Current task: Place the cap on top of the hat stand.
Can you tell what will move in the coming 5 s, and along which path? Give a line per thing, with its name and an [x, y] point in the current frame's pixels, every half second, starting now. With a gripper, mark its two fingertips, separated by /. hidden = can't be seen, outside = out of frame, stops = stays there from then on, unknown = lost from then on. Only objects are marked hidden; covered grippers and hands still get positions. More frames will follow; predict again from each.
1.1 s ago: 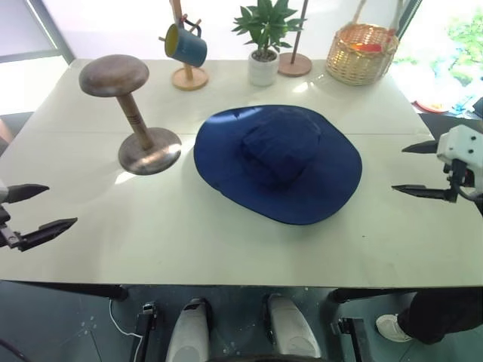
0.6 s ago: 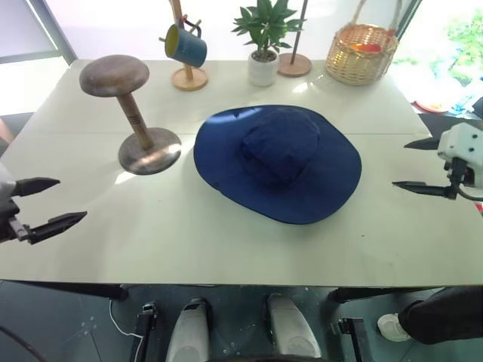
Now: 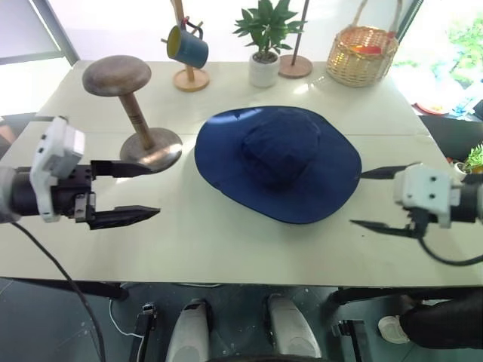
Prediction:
navy blue wide-brim hat: [278, 162] [282, 163] [281, 161] [278, 157] [207, 96] [132, 58] [70, 54] [85, 126] [95, 124] [98, 120] [95, 119]
left gripper: [153, 170]/[161, 210] [171, 173]/[174, 212] [166, 169]/[172, 207] [160, 164]/[170, 201] outside outside outside outside outside outside outside
right gripper: [356, 176]/[349, 221] [315, 198]/[304, 234] [294, 195]/[285, 216] [275, 193]/[272, 198] [206, 92]/[207, 97] [141, 46]/[142, 51] [113, 76]/[113, 81] [144, 150]/[145, 154] [142, 144]/[150, 162] [143, 131]/[152, 161] [151, 122]/[151, 152]

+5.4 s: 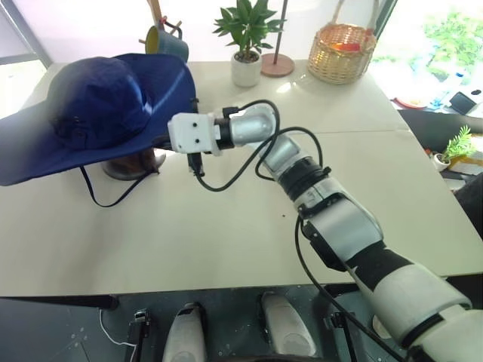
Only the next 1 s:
right gripper: [157, 114]/[151, 144] [159, 124]/[165, 164] [226, 114]/[233, 150]

